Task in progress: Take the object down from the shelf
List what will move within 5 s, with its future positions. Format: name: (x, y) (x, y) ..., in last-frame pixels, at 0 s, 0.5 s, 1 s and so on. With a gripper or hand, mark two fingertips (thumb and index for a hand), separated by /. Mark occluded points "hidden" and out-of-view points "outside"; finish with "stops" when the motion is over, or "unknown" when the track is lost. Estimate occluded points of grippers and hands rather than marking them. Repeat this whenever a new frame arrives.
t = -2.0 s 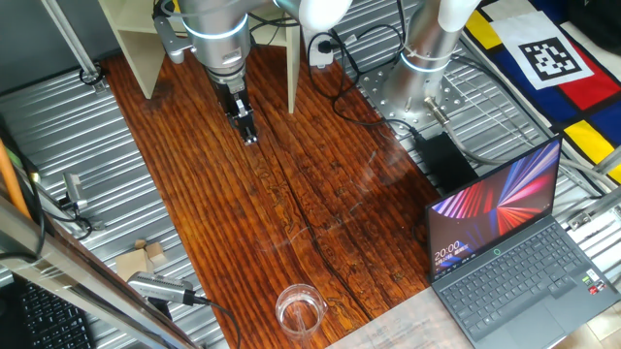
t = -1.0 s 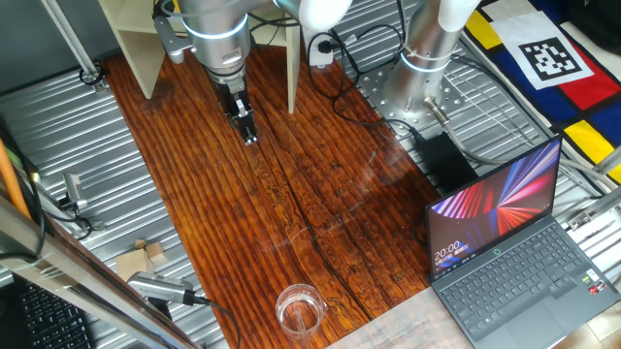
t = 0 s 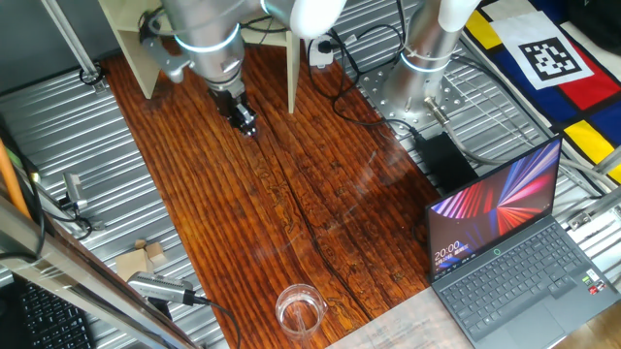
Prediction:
gripper: (246, 134)/(235, 124) (241, 128)/(240, 128) (232, 122)/(232, 122) (203, 87)/(203, 87) (185, 52)/(182, 52) (187, 31)/(173, 30) (193, 20)/(161, 16) (194, 14)/(160, 10) (194, 9)/(161, 3) stops

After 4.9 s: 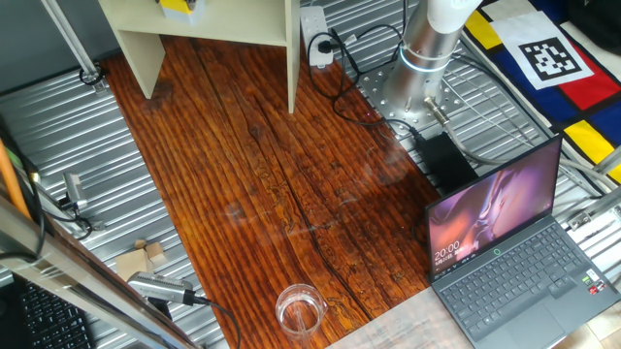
yellow box with green push button: (181, 6) (181, 6) (181, 6) (181, 6) (184, 6) (185, 9) (185, 18) (188, 28) (191, 38) (192, 43) (194, 48)
gripper: (192, 10)/(162, 4) (193, 10)/(163, 4) (193, 10)/(163, 4) (193, 10)/(163, 4) (194, 10)/(164, 4) (195, 12)/(164, 5) (195, 31)/(165, 24) (197, 40)/(166, 32) (200, 47)/(169, 39) (202, 52)/(171, 44) (204, 57)/(173, 49)

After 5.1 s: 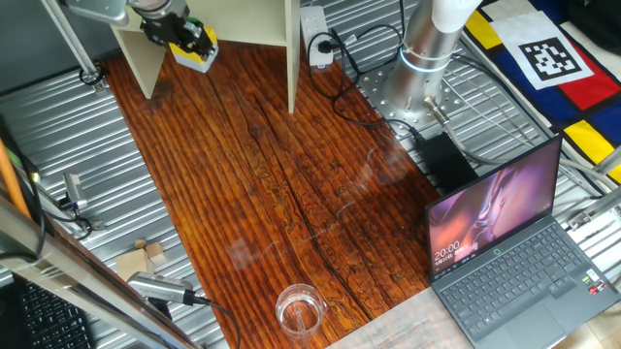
yellow box with green push button: (194, 48) (203, 67) (213, 92) (228, 117) (228, 117) (228, 117) (226, 116) (227, 115) (230, 122) (235, 137) (239, 147)
gripper: (205, 59)/(173, 51) (212, 79)/(182, 69) (224, 105)/(195, 95) (235, 125)/(208, 116) (236, 127)/(209, 118) (236, 126)/(209, 117) (236, 125)/(208, 118) (237, 124)/(208, 119) (238, 129)/(210, 123) (243, 146)/(216, 139) (250, 157)/(223, 150)

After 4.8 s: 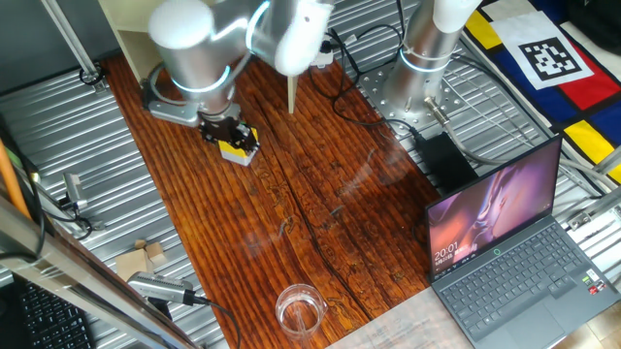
human hand: outside outside outside outside outside outside outside outside outside (192, 162)/(201, 140) (215, 163)/(225, 131)
gripper: (247, 154)/(220, 147) (250, 159)/(223, 153) (250, 158)/(222, 152) (250, 158)/(222, 153) (250, 158)/(223, 152) (249, 160)/(223, 152) (250, 159)/(220, 152) (246, 138)/(214, 132) (244, 130)/(224, 123) (251, 111)/(246, 109) (257, 103)/(257, 103)

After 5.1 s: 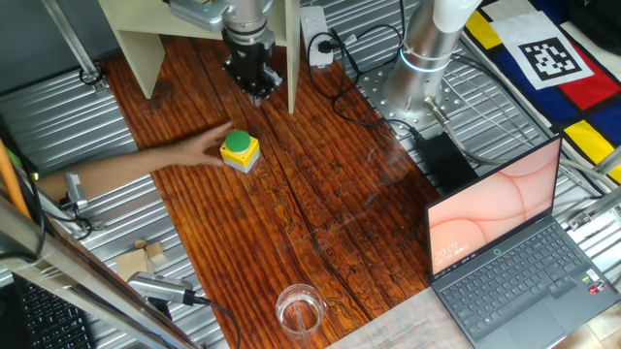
yellow box with green push button: (241, 152) (191, 204) (138, 253) (134, 255) (133, 255) (133, 255) (133, 255) (133, 255) (183, 189) (224, 153) (232, 147)
small brown cardboard box: (139, 262) (136, 264) (123, 273) (116, 277) (115, 277) (115, 277) (115, 277) (115, 277) (110, 277) stops
human hand: (223, 163)/(233, 128) (168, 206)/(203, 182) (103, 231)/(150, 231) outside outside outside outside (104, 239)/(155, 216) (164, 194)/(196, 166) (203, 166)/(214, 152) (169, 162)/(179, 155)
gripper: (257, 103)/(257, 103) (266, 95)/(266, 95) (273, 89)/(273, 89) (274, 88)/(274, 88) (273, 88)/(273, 88) (275, 87)/(275, 87) (275, 88)/(275, 88) (276, 88)/(276, 88) (277, 85)/(277, 85) (280, 77)/(280, 77) (281, 67)/(281, 67)

